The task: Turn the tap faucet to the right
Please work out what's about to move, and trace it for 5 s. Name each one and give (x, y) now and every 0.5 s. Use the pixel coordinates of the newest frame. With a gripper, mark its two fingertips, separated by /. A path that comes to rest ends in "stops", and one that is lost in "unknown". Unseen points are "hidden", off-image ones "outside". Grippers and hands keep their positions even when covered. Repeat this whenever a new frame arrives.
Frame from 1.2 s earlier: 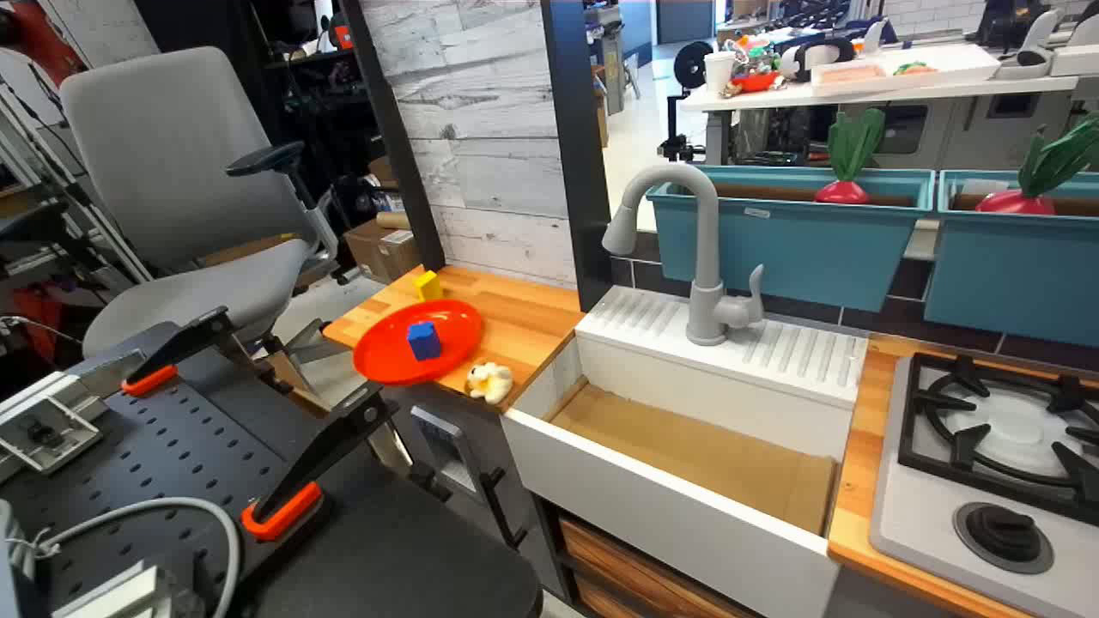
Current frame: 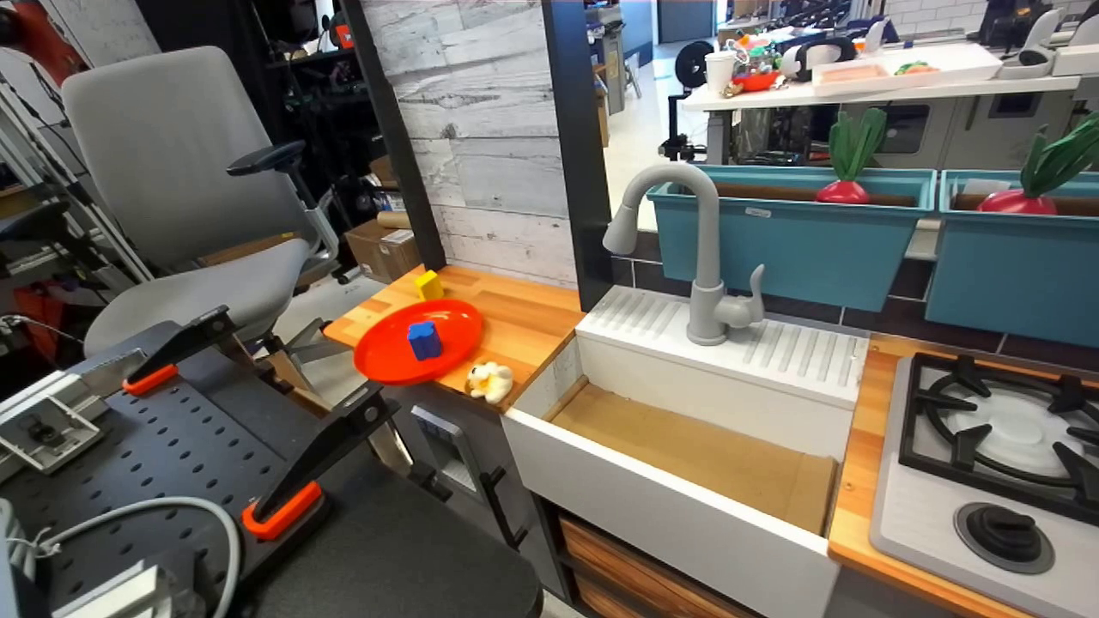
gripper: outside outside (550, 90)/(527, 59) (588, 114)/(564, 81) (616, 151)/(592, 116) (619, 159)/(593, 124) (620, 191)/(599, 153) (650, 217)/(631, 182) (651, 219)/(643, 206) (654, 223)/(647, 214) (678, 232)/(666, 227)

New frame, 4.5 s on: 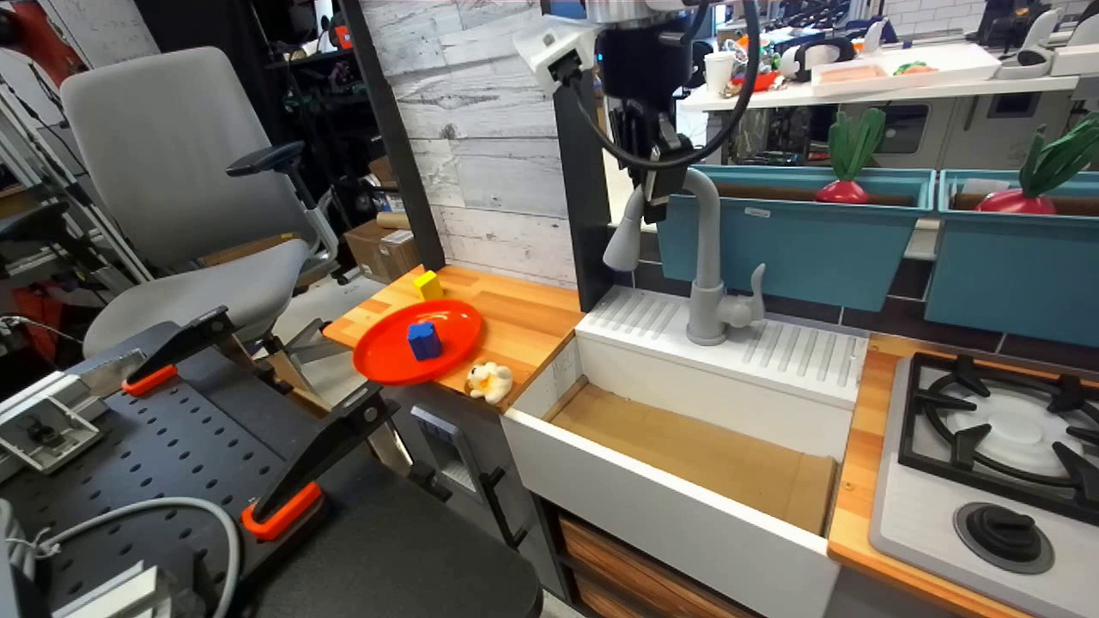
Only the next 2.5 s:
gripper: (656, 224)/(648, 215) (679, 233)/(667, 228) (698, 236)/(680, 233) (721, 235)/(683, 233) (742, 250)/(675, 234) (720, 240)/(659, 218)

